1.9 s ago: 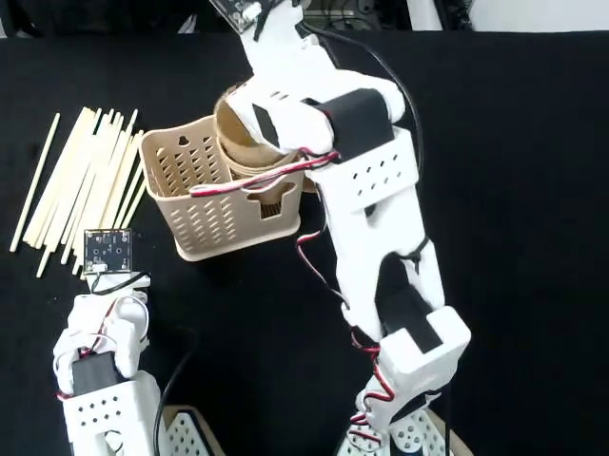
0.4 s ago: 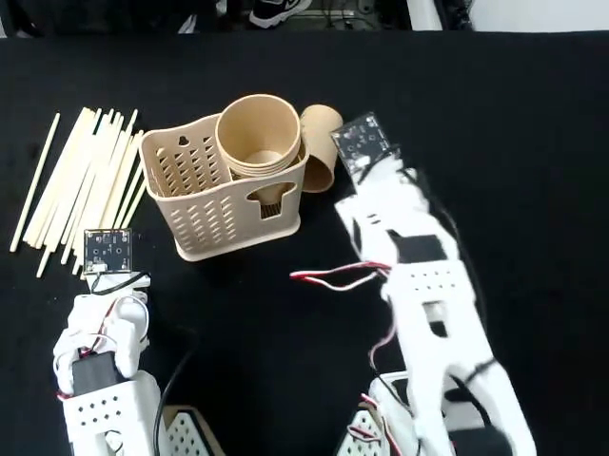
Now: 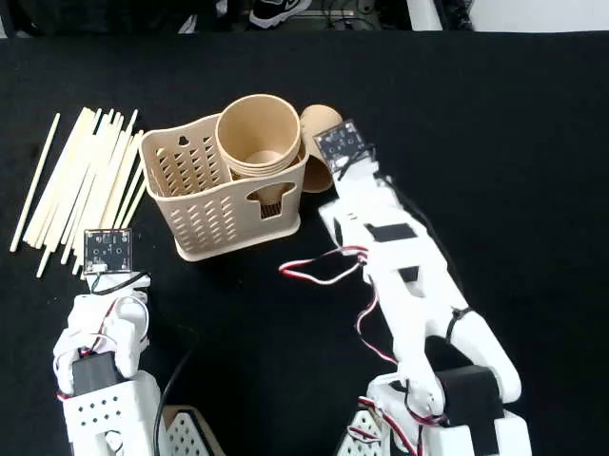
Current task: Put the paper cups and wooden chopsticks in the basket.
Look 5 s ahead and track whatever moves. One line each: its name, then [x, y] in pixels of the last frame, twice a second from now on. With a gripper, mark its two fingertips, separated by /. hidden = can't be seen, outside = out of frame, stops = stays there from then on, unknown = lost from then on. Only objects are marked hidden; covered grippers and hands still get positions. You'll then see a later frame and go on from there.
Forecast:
brown paper cup: [319, 148] [319, 148] [317, 145] [311, 137] [305, 128] [294, 124] [260, 138] [248, 142] [251, 138] [253, 135] [255, 135]
right gripper: [323, 188]/[346, 177] [319, 177]/[337, 163] [324, 175]/[332, 165] [333, 152]/[342, 143] [341, 129]/[352, 121] [340, 111]/[352, 104] [300, 116]/[312, 109] [283, 110]/[296, 106] [281, 97]/[296, 96] [280, 83]/[297, 87] [300, 104]/[317, 108]

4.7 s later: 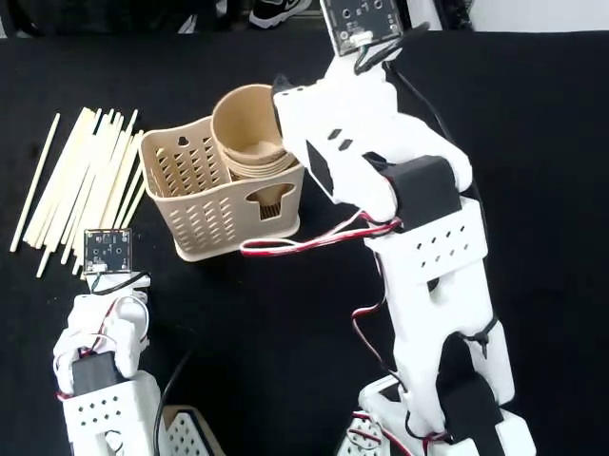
wooden chopstick: [88, 183] [88, 183] [88, 183] [88, 183] [88, 183] [88, 183] [81, 181] [65, 165] [47, 132] [29, 100] [44, 68]
wooden chopstick: [108, 179] [108, 179] [108, 179] [108, 179] [108, 179] [108, 179] [99, 179] [75, 165] [55, 133] [34, 100] [67, 124]
wooden chopstick: [105, 206] [105, 206] [105, 206] [105, 206] [105, 206] [105, 206] [95, 203] [77, 196] [67, 186] [57, 176] [95, 211]
wooden chopstick: [94, 185] [94, 185] [94, 185] [94, 185] [94, 185] [94, 185] [89, 184] stops
left gripper: [110, 276]/[118, 276] [104, 272]/[112, 272] [98, 269]/[107, 269] [91, 266]/[101, 266] [70, 213]/[101, 217] [59, 175]/[106, 183] [63, 167]/[103, 173] [58, 157]/[77, 160] [41, 131]/[57, 132] [25, 105]/[36, 105] [39, 70]/[53, 68]
right gripper: [279, 78]/[297, 84] [314, 121]/[330, 124] [349, 164]/[363, 164] [384, 207]/[396, 204] [371, 223]/[380, 221] [363, 232]/[370, 231] stops

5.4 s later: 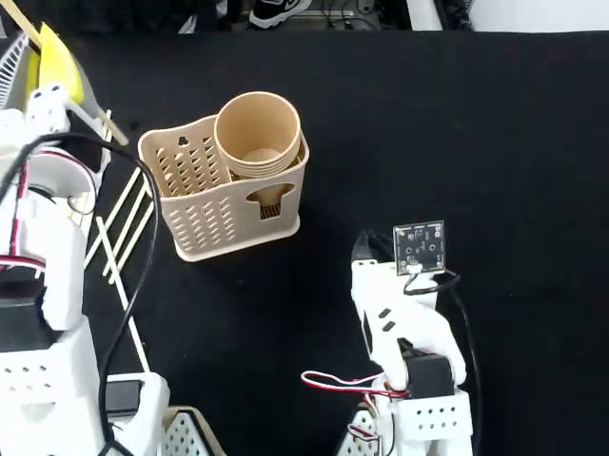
wooden chopstick: [52, 55] [125, 85] [191, 153] [204, 157] stops
wooden chopstick: [74, 180] hidden [74, 180] [74, 180] [74, 180] [71, 180] [55, 173] [48, 148] [57, 130] [78, 111] [145, 85]
wooden chopstick: [69, 179] hidden [69, 179] [69, 179] [69, 179] [66, 178] [52, 172] [44, 147] [53, 128] [74, 109] [141, 84]
wooden chopstick: [124, 296] [130, 295] [129, 295] [129, 295] [129, 295] [129, 295] [129, 295] [131, 295] [138, 291] [144, 288] [147, 288]
wooden chopstick: hidden hidden [63, 207] [63, 207] [63, 207] [61, 206] [52, 201] [58, 202] [118, 262] [171, 311] [198, 316]
wooden chopstick: [82, 188] hidden hidden [82, 188] [82, 188] [78, 188] [59, 185] [64, 184] [117, 248] [160, 296] [164, 281]
wooden chopstick: [86, 183] hidden hidden [86, 183] [86, 183] [81, 183] [61, 179] [52, 166] [53, 181] [54, 193] [54, 193]
left gripper: [27, 32]/[44, 25] [112, 72]/[133, 67] [131, 116]/[177, 111] [33, 126]/[76, 126] [33, 166]/[69, 169] [50, 175]/[87, 179] [48, 171]/[66, 174] [41, 144]/[57, 145] [43, 125]/[64, 119] [60, 104]/[83, 94] [131, 73]/[148, 69]

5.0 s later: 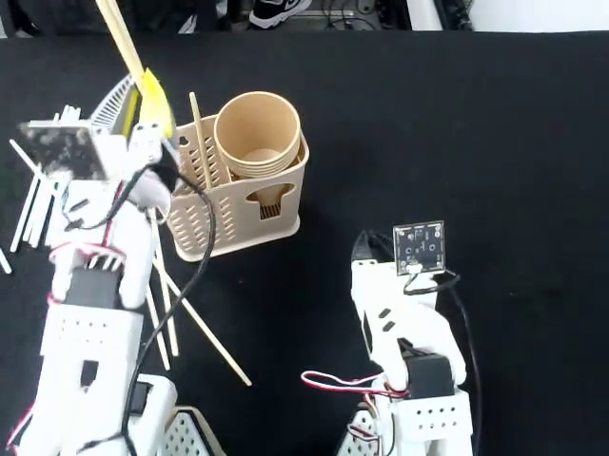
wooden chopstick: [145, 85] [155, 97] [177, 157] stops
wooden chopstick: [141, 84] [152, 95] [172, 165] stops
wooden chopstick: [35, 182] [35, 182] [35, 182] [35, 182] [34, 182] [33, 182] [26, 180] [15, 180] [17, 164] [21, 143] [25, 123]
wooden chopstick: [47, 175] [47, 175] [47, 175] [47, 175] [47, 175] [47, 175] [38, 176] [30, 181] stops
wooden chopstick: [164, 281] [174, 283] [183, 283] stops
wooden chopstick: [64, 177] [64, 177] [64, 177] [81, 177] [83, 178] [84, 178] [85, 179] [86, 179] [88, 178] [90, 177] [93, 177]
wooden chopstick: [52, 178] [52, 178] [52, 178] [52, 178] [52, 178] [52, 178] [45, 178] [39, 182] stops
wooden chopstick: [55, 179] [55, 179] [55, 179] [55, 179] [55, 179] [55, 179] [47, 180] [35, 184] [42, 191] [54, 200] [66, 209]
wooden chopstick: [54, 193] [54, 193] [54, 193] [54, 193] [54, 194] [54, 195] [46, 190] [22, 190] [18, 194] [18, 199] [19, 203]
wooden chopstick: [50, 177] [50, 177] [50, 177] [50, 177] [50, 177] [50, 177] [42, 177] [35, 179] stops
left gripper: [131, 73]/[148, 69] [146, 87]/[162, 85] [122, 130]/[170, 122] [40, 173]/[86, 176] [31, 168]/[75, 171] [23, 163]/[65, 166] [20, 158]/[42, 160] [5, 159]/[23, 161] [5, 136]/[22, 136] [9, 106]/[26, 103] [13, 76]/[30, 71]

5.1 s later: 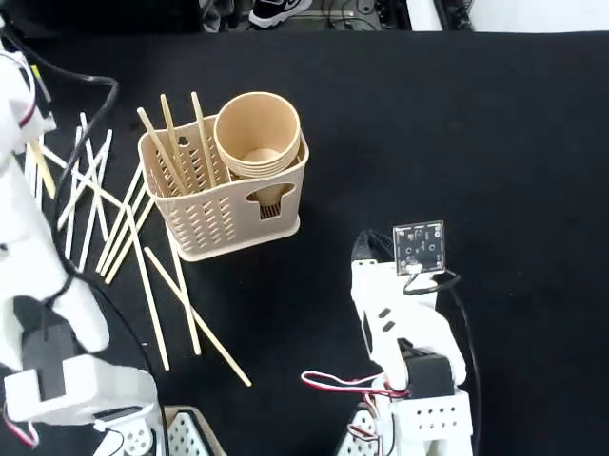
wooden chopstick: [177, 157] [177, 157] [177, 157] [177, 157] [177, 157] [197, 159] [209, 160] stops
wooden chopstick: [26, 119] [26, 128] [54, 119] [117, 92] [128, 103] [152, 144] [167, 168] stops
wooden chopstick: [29, 181] hidden hidden [29, 181] [29, 181] [29, 181] [29, 181] [29, 181] [29, 181] hidden [27, 142]
wooden chopstick: [19, 204] [15, 210] [13, 213] [13, 213] [13, 213] [13, 213] [13, 213] [17, 210] [23, 205] hidden [33, 204]
wooden chopstick: [33, 180] hidden hidden [33, 180] [33, 180] [33, 180] [33, 180] [33, 180] [33, 180] hidden [25, 213]
left gripper: [13, 70]/[30, 65] [9, 95]/[25, 90] [38, 103]/[53, 98] [108, 90]/[125, 84] [121, 103]/[135, 98] [83, 132]/[118, 113] [38, 152]/[84, 134] [3, 165]/[42, 165] [2, 183]/[28, 183] [1, 177]/[13, 177] [15, 147]/[28, 146]

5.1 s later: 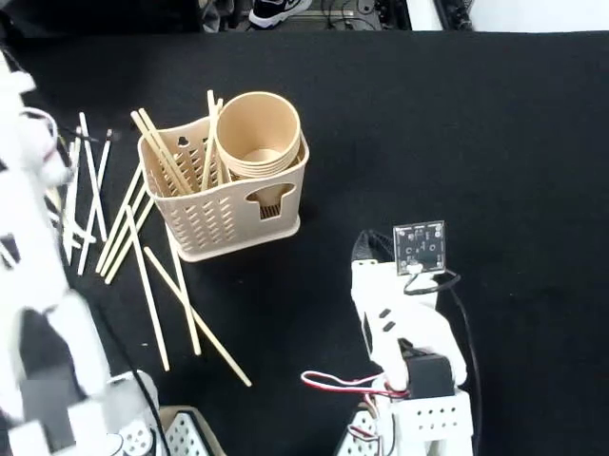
wooden chopstick: [27, 142] [104, 112] [166, 144] [165, 176] [162, 181] stops
wooden chopstick: [33, 204] [36, 206] [36, 206] [36, 206] [36, 206] [36, 206] [21, 226] [20, 228] [19, 230] [17, 231] [13, 233]
wooden chopstick: [25, 213] [25, 213] [25, 213] [25, 213] [25, 213] [25, 213] [14, 228] [12, 231] [9, 234] [8, 236] hidden
left gripper: [19, 141]/[32, 139] [95, 110]/[111, 106] [155, 143]/[186, 140] [41, 154]/[84, 136] [0, 195]/[4, 182] [0, 198]/[15, 184] [0, 201]/[4, 194] [0, 206]/[5, 195] [0, 210]/[5, 195] [0, 211]/[4, 197] [0, 207]/[0, 199]

